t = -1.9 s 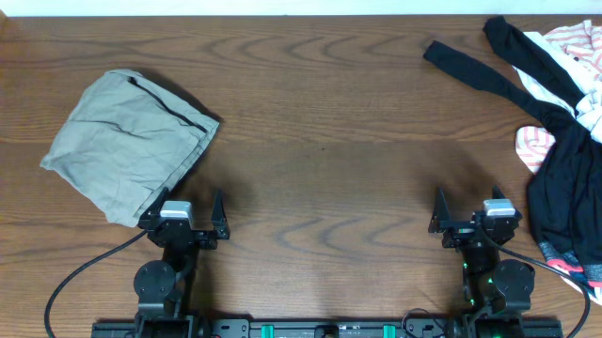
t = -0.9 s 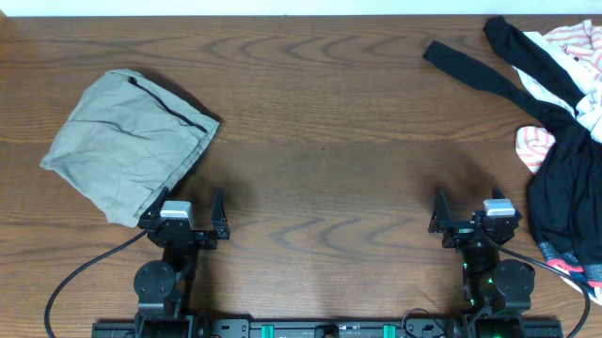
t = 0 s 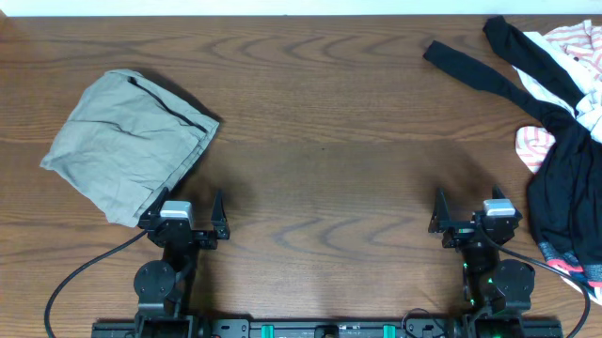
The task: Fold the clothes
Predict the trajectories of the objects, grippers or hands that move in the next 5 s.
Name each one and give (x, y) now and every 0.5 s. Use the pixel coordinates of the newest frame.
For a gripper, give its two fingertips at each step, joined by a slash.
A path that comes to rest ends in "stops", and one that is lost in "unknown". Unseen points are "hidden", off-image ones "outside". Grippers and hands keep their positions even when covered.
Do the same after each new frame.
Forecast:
black leggings with red waistband: (555, 146) (555, 146) (555, 146) (555, 146) (555, 146) (555, 146) (555, 146) (534, 138) (440, 122) (393, 121) (372, 122)
robot's left gripper: (170, 189)/(220, 191) (170, 189)/(220, 191) (170, 191)/(219, 192) (176, 169)/(225, 170) (183, 169)/(231, 171) stops
robot's right gripper: (439, 189)/(490, 187) (439, 189)/(490, 187) (453, 191)/(506, 196) (473, 182)/(532, 193) (531, 213)/(589, 238) (524, 230)/(579, 248) (529, 243)/(558, 252) (525, 178)/(525, 178) (387, 111)/(387, 111) (306, 113)/(306, 113) (275, 93)/(312, 70)

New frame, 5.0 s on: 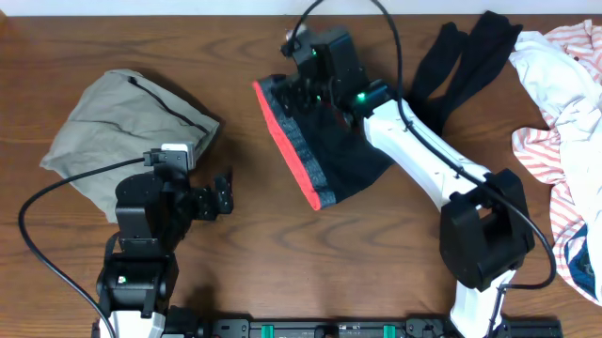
folded khaki shorts: (129, 145) (129, 145) (129, 145) (129, 145) (121, 145) (94, 146) (74, 146) (77, 147) (83, 147) stops
robot's left gripper: (183, 165)/(231, 168) (228, 169)/(267, 167) (274, 204)/(308, 190) (235, 129)/(256, 127) (199, 136)/(207, 135) (144, 160)/(156, 156) (129, 156)/(151, 150) (154, 137)/(183, 132) (243, 167)/(277, 162) (293, 206)/(326, 192) (316, 201)/(334, 192)
robot's right gripper: (275, 93)/(312, 70) (377, 77)/(428, 64) (411, 89)/(463, 83) (411, 93)/(457, 87) (410, 96)/(455, 90) (410, 98)/(456, 93) (410, 100)/(456, 94) (409, 100)/(457, 94) (409, 100)/(459, 93) (412, 104)/(462, 98) (412, 106)/(462, 99)

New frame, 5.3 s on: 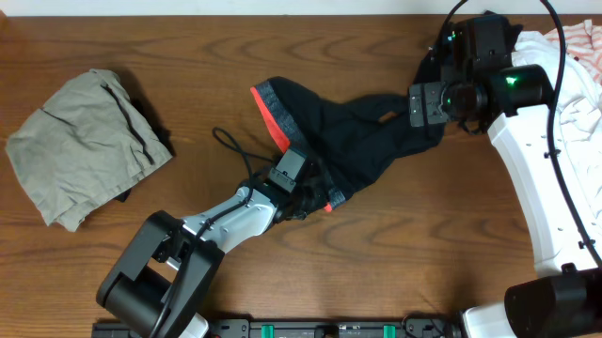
black leggings with red waistband: (370, 127) (366, 128) (361, 129) (361, 129) (356, 131) (347, 134) (339, 137) (326, 146) (316, 153) stops
robot's left gripper: (322, 198)/(327, 196) (312, 190)/(313, 190) (224, 186)/(224, 185) (231, 194)/(254, 181) (272, 203)/(299, 186) (297, 195)/(297, 194) (260, 196)/(261, 196) (193, 203)/(193, 202) (191, 202)/(192, 202) (217, 193)/(218, 192) (222, 207)/(223, 207)
robot's right gripper: (412, 106)/(462, 100) (412, 107)/(462, 100) (421, 105)/(472, 100) (429, 103)/(481, 100) (428, 106)/(479, 103) (427, 106)/(478, 103) (427, 107)/(478, 104) (429, 114)/(480, 111) (440, 113)/(485, 115) (425, 103)/(462, 106) (418, 94)/(453, 97)

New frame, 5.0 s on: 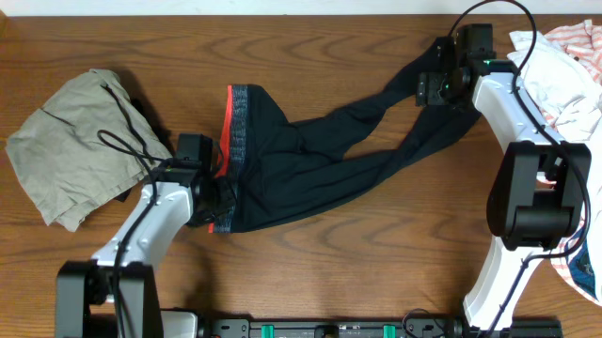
black leggings with red waistband: (316, 153) (316, 153) (316, 154) (316, 159) (317, 162) (317, 162) (317, 162) (318, 155) (322, 161) (325, 167) (326, 168)
robot's right gripper: (418, 94)/(453, 97) (414, 99)/(444, 101) (430, 106)/(432, 106) (498, 134)/(500, 135) (530, 155)/(539, 159) (520, 137)/(540, 147) (506, 149)/(514, 154) (502, 97)/(502, 97) (534, 153)/(534, 153) (565, 163)/(569, 166) (534, 179)/(557, 192)

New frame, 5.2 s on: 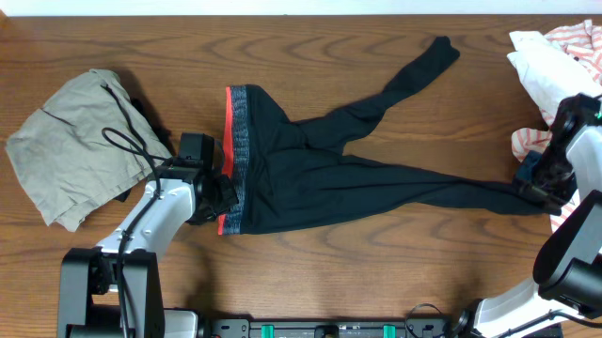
robot's left gripper: (223, 206)/(224, 206) (223, 206)/(224, 206) (223, 206)/(224, 206) (223, 206)/(224, 206) (223, 206)/(224, 206) (223, 206)/(224, 206) (223, 206)/(224, 206) (223, 212)/(224, 211) (223, 228)/(244, 218) (237, 237)/(258, 226) (237, 242)/(261, 228)
robot's right gripper: (523, 191)/(546, 204) (525, 203)/(525, 203) (501, 205)/(529, 224) (501, 204)/(526, 222) (506, 216)/(506, 216) (520, 118)/(520, 118) (534, 163)/(546, 168) (542, 165)/(565, 176) (539, 164)/(562, 175) stops

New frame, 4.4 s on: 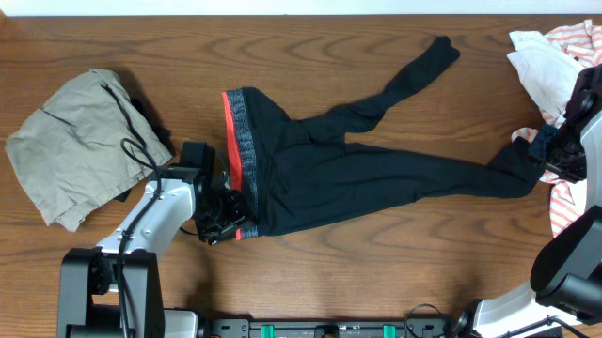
black leggings with red waistband: (333, 166) (333, 166) (333, 166) (332, 167) (321, 173) (309, 177) (309, 177) (309, 177) (309, 177) (309, 177) (300, 166)
robot's left gripper: (237, 235)/(257, 224) (238, 240)/(259, 228) (247, 239)/(252, 236) (239, 240)/(240, 240) (203, 238)/(203, 238) (184, 241)/(185, 241) stops
robot's right gripper: (537, 163)/(561, 175) (537, 164)/(560, 176) (536, 165)/(559, 177) (536, 165)/(559, 177) (533, 165)/(556, 176) (525, 163)/(548, 175) (497, 174)/(517, 187) (472, 174)/(492, 185) (473, 181)/(482, 186) (478, 184)/(478, 184) (501, 120)/(501, 120)

